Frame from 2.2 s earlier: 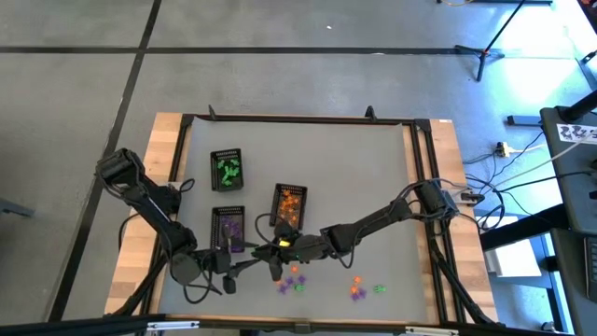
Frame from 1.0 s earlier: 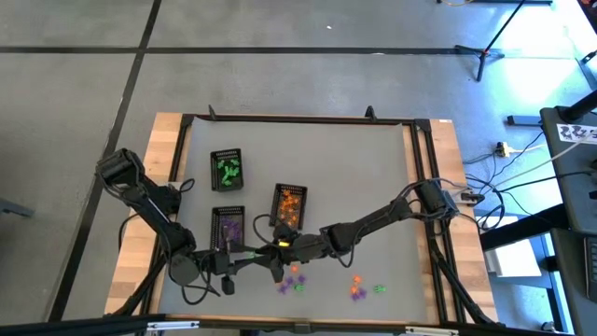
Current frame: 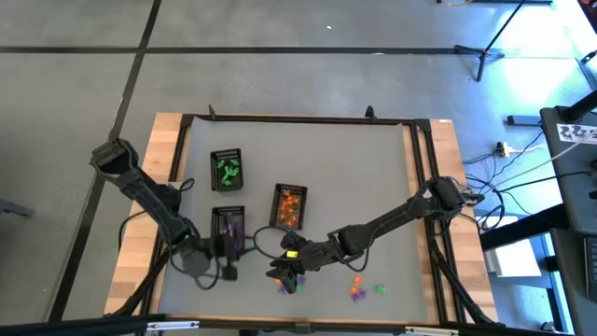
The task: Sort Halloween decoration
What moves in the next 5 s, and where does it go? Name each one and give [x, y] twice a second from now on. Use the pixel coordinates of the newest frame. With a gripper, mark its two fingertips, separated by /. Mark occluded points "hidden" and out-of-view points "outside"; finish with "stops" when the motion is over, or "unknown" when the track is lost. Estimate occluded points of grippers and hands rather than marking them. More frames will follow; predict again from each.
robot's left gripper: [259, 241]/[259, 248] [237, 187]/[239, 192] [229, 166]/[235, 174] [238, 178]/[242, 190] [243, 227]/[238, 239] [237, 272]/[231, 284] [241, 287]/[235, 299] stops
robot's right gripper: [267, 274]/[271, 265] [268, 274]/[272, 265] [269, 272]/[273, 263] [275, 280]/[279, 271] [326, 297]/[332, 287] [377, 295]/[383, 285] [383, 294]/[389, 283] [379, 294]/[384, 286] [380, 292]/[381, 292] [379, 292]/[380, 291] [372, 294]/[377, 285]

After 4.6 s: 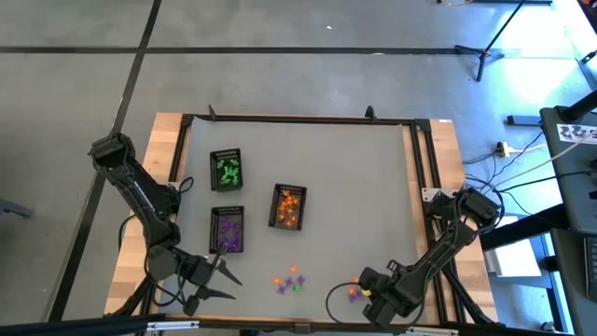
robot's left gripper: [241, 287]/[235, 298] [241, 286]/[235, 298] [242, 287]/[236, 298] [247, 284]/[243, 295] [250, 275]/[247, 287] [258, 271]/[255, 281] [262, 267]/[258, 277] [264, 275]/[259, 284] [265, 276]/[260, 285] [265, 277]/[261, 286] [263, 280]/[263, 281]
robot's right gripper: [376, 294]/[378, 291] [370, 294]/[376, 284] [366, 295]/[370, 287] [367, 286]/[368, 283] [323, 284]/[324, 281] [269, 281]/[269, 279] [263, 281]/[263, 279] stops

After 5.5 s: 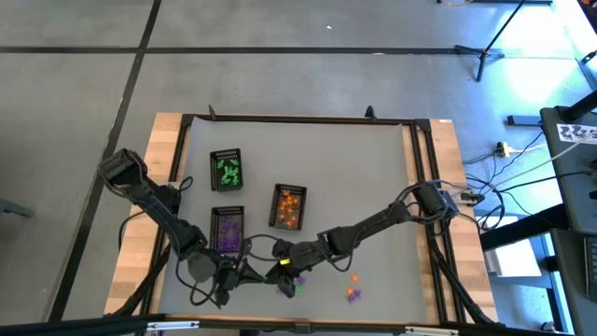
green Halloween decoration: [265, 279] hidden [257, 235] [235, 175] [233, 173] stops
robot's left gripper: [263, 281]/[263, 281] [264, 268]/[264, 268] [256, 237]/[256, 237] [237, 175]/[237, 175] [230, 161]/[233, 166] [239, 192]/[237, 197] [220, 252]/[220, 253] [225, 280]/[225, 280] [230, 283]/[230, 283] stops
robot's right gripper: [264, 280]/[265, 276] [271, 298]/[273, 290] [277, 305]/[279, 297] [276, 303]/[277, 293] [277, 304]/[279, 294] [294, 290]/[298, 278] [340, 296]/[347, 286] [346, 286]/[354, 278] [350, 280]/[357, 275] [352, 276]/[353, 275] [306, 249]/[307, 248]

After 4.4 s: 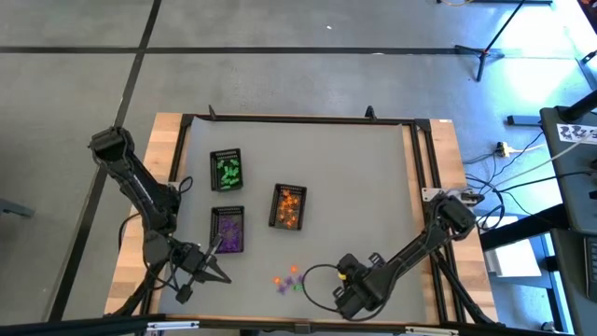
robot's left gripper: [230, 283]/[230, 283] [231, 280]/[231, 280] [232, 280]/[232, 280] [232, 280]/[232, 280] [233, 279]/[233, 279] [235, 276]/[234, 276] [235, 275]/[235, 275] [235, 275]/[235, 275] [236, 273]/[236, 273] stops
robot's right gripper: [354, 276]/[355, 276] [316, 256]/[317, 255] [286, 221]/[287, 220] [282, 215]/[288, 210] [296, 240]/[302, 232] [331, 283]/[337, 275] [345, 301]/[350, 292] [357, 296]/[363, 287] stops

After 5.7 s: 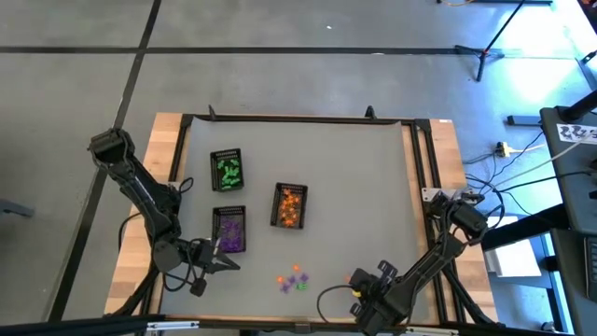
robot's left gripper: [239, 269]/[239, 269] [240, 268]/[240, 268] [240, 267]/[240, 268] [245, 259]/[243, 268] [248, 258]/[246, 266] [248, 257]/[246, 266] [249, 256]/[247, 263] [247, 263]/[247, 263] stops
robot's right gripper: [364, 287]/[365, 285] [343, 278]/[343, 277] [271, 264]/[272, 263] [255, 263]/[256, 262] [249, 265]/[249, 264] stops

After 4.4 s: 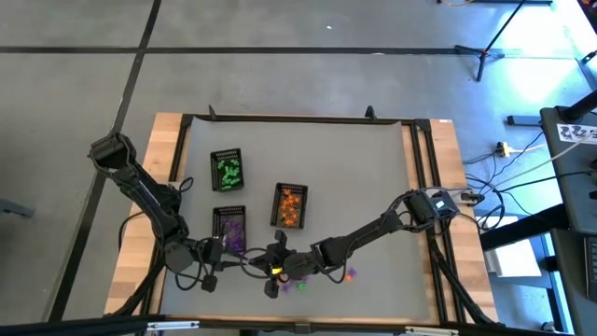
purple toy spider: [244, 261] [244, 261] [245, 259] [234, 243] [232, 239] stops
robot's left gripper: [248, 261]/[247, 265] [247, 263]/[247, 263] [242, 259]/[242, 259] [235, 243]/[235, 243] [233, 240]/[233, 240] [233, 242]/[233, 242] [234, 236]/[233, 244] [237, 249]/[236, 258] [238, 252]/[236, 261] [238, 269]/[234, 278] [238, 268]/[234, 277]
robot's right gripper: [250, 261]/[250, 260] [250, 262]/[250, 261] [250, 275]/[253, 263] [256, 275]/[259, 264] [256, 273]/[259, 262] [256, 273]/[259, 262] [256, 273]/[259, 263] [288, 272]/[293, 261] [337, 293]/[344, 284] [346, 284]/[354, 276] [347, 278]/[355, 271]

